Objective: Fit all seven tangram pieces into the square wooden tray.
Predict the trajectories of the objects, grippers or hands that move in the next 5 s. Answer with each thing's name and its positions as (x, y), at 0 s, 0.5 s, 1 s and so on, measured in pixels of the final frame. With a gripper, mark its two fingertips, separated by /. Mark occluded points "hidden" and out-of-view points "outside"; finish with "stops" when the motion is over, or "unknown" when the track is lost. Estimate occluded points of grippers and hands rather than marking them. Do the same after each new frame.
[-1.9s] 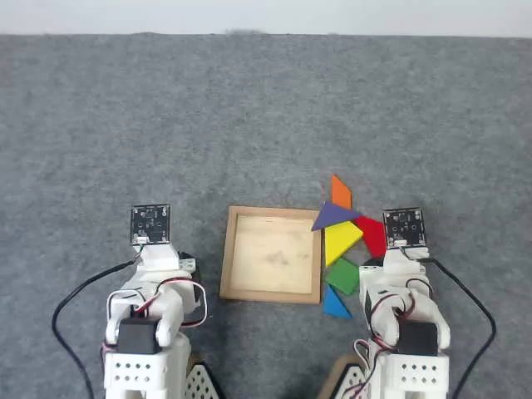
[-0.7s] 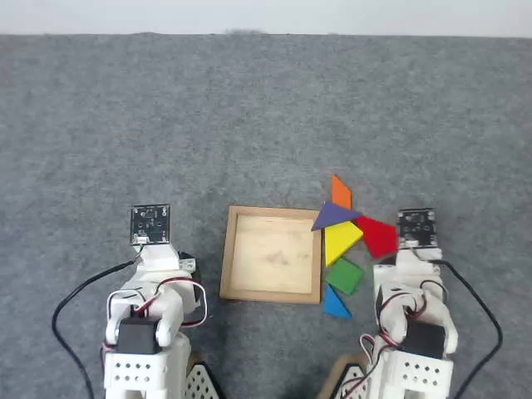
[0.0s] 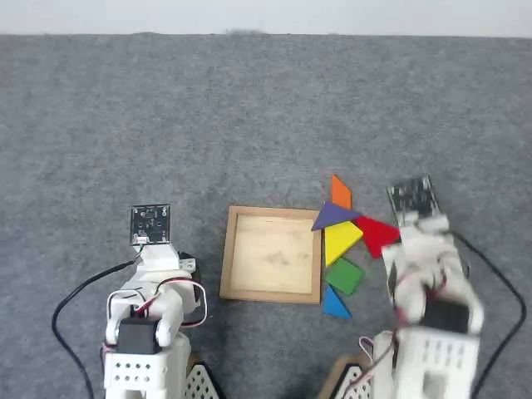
large red triangle: (379, 235) hidden (379, 235) (379, 235) hidden (379, 233) (389, 233) (398, 233) (407, 242) (389, 245) (324, 236)
right gripper: (404, 263)/(411, 261) (358, 232)/(373, 228) (375, 229)/(397, 225) (371, 243)/(394, 226) (369, 249)/(392, 224) (372, 246)/(391, 225) (381, 242)/(401, 222) (390, 237)/(411, 219) (397, 242)/(419, 226) (378, 243)/(401, 230) (311, 236)/(334, 222)

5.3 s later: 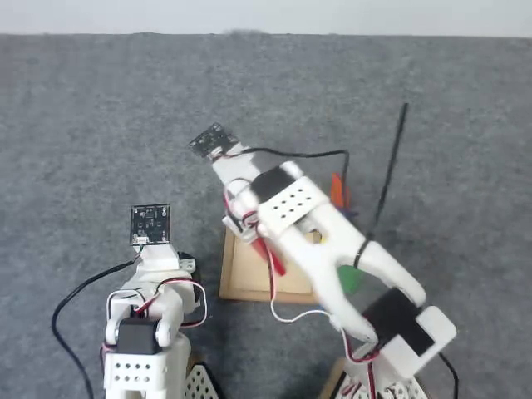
square wooden tray: (272, 254) (272, 254) (272, 254) (272, 254) (272, 254) (272, 254) (272, 254) (272, 254) (272, 254) (272, 254) (273, 266)
large red triangle: (273, 244) (268, 244) (269, 239) (267, 239) (262, 240) (257, 240) (254, 240) (254, 240) (254, 240) (254, 240) (259, 253)
purple triangle: (331, 215) (331, 215) hidden hidden hidden hidden (322, 209) stops
right gripper: (260, 248)/(281, 230) (260, 243)/(282, 225) (285, 233)/(306, 219) (297, 254)/(313, 243) (286, 258)/(300, 247) (274, 262)/(286, 252) (266, 262)/(277, 252) (258, 264)/(268, 254) (259, 267)/(269, 257) (268, 258)/(278, 249) (263, 257)/(273, 248)

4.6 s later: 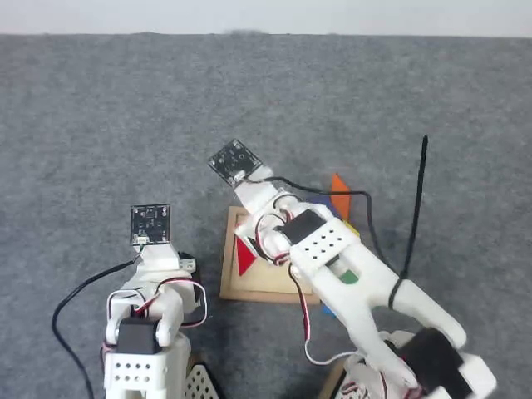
square wooden tray: (272, 254) (273, 269) (274, 282) (275, 284) (273, 278) (263, 256) (257, 245) (257, 245) (264, 253) (275, 255) (297, 255)
large red triangle: (254, 240) (260, 256) (266, 270) (269, 274) (271, 267) (260, 249) (254, 238) (254, 240) (266, 253) (292, 256) (320, 258)
large yellow triangle: (336, 238) (341, 234) (346, 230) (345, 230) (347, 230) (346, 233) (346, 233) (346, 233) (346, 233) (351, 232) (374, 237)
purple triangle: (322, 209) (318, 205) (316, 203) (316, 203) (316, 203) hidden (313, 200) (313, 200) (313, 200) (313, 199) (313, 196)
small blue triangle: (334, 305) (334, 305) (334, 305) hidden (333, 305) (333, 305) (333, 305) (333, 305) (333, 305) (334, 305) (347, 312)
right gripper: (270, 256)/(280, 247) (261, 257)/(271, 248) (257, 262)/(267, 253) (277, 277)/(287, 269) (288, 258)/(298, 250) (272, 234)/(282, 227) (264, 229)/(274, 221) (251, 247)/(261, 238) (252, 267)/(261, 257) (276, 264)/(285, 255) (310, 267)/(319, 258)

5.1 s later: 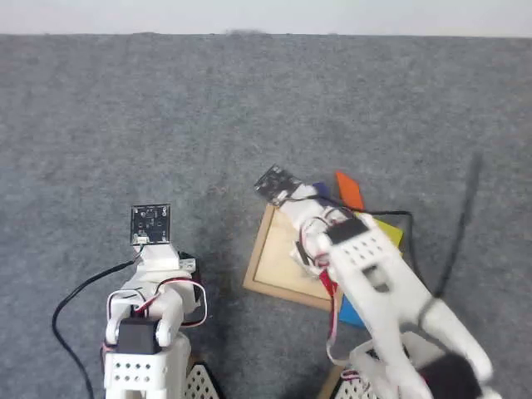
square wooden tray: (302, 255) (302, 255) (302, 255) (302, 255) (302, 255) (302, 255) (305, 255) (305, 255) (302, 255) (292, 255) (290, 257)
large red triangle: (326, 259) (325, 259) (325, 259) (323, 260) (320, 260) hidden hidden (330, 258) (327, 257) (313, 252) (311, 252)
right gripper: (317, 268)/(326, 259) (321, 268)/(330, 260) (325, 268)/(335, 261) (328, 266)/(338, 259) (329, 263)/(339, 257) (298, 277)/(308, 268) (303, 276)/(313, 268) (329, 275)/(339, 268) (345, 274)/(356, 268) (334, 253)/(345, 247) (350, 232)/(366, 225)

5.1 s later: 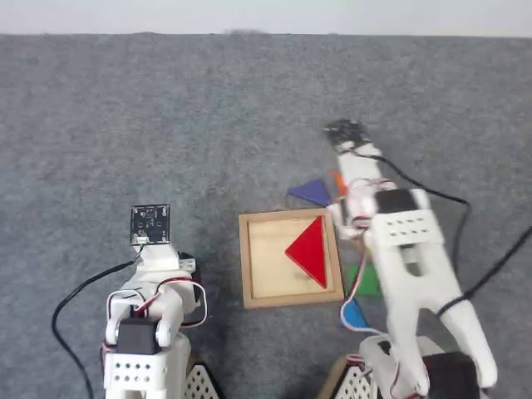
large yellow triangle: hidden (381, 239) (380, 232) (387, 223) (337, 227) (286, 232) (267, 236) (265, 231) (274, 230) hidden (282, 235)
right gripper: (353, 228)/(370, 221) (368, 255)/(391, 234) (370, 245)/(388, 226) (377, 230)/(396, 214) (329, 238)/(348, 219) (282, 245)/(299, 225) (263, 251)/(280, 229) (262, 247)/(278, 225) (267, 249)/(284, 228) (265, 248)/(286, 223) (295, 254)/(313, 236)

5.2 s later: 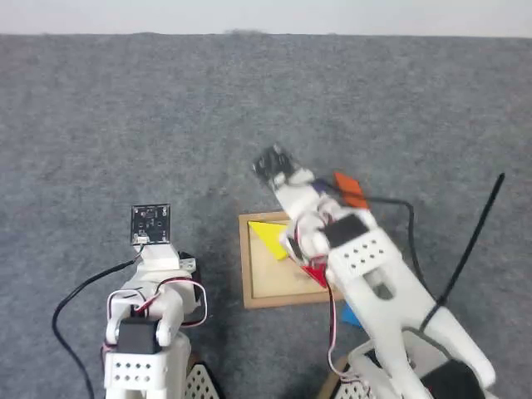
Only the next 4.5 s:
large yellow triangle: (282, 235) (280, 233) (278, 231) (280, 231) (283, 230) (290, 229) stops
right gripper: (308, 257)/(324, 242) (305, 253)/(320, 240) (303, 249)/(315, 239) (280, 275)/(289, 266) (282, 273)/(292, 264) (292, 266)/(301, 258) (310, 257)/(320, 249) (342, 232)/(356, 226) (350, 209)/(370, 203) (343, 200)/(364, 192)

